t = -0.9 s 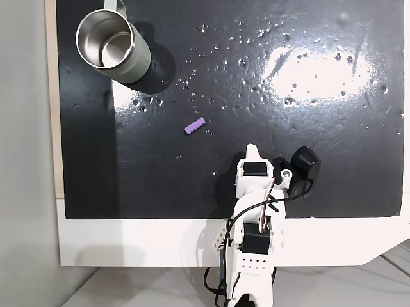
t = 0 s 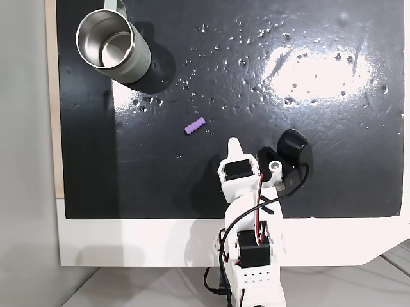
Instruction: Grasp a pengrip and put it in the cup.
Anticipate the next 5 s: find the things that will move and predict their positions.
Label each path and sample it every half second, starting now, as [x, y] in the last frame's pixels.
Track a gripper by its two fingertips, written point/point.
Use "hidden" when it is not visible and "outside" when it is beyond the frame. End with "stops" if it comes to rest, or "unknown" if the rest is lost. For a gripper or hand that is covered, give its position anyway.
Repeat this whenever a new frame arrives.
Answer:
white robot gripper: [233, 138]/[234, 143] [206, 137]/[209, 147] [194, 116]/[203, 144] [194, 118]/[201, 139] [193, 120]/[199, 133] [193, 122]/[197, 130] [187, 110]/[190, 118] [156, 70]/[160, 77] [124, 54]/[128, 62] [99, 38]/[110, 56] [89, 20]/[109, 56]

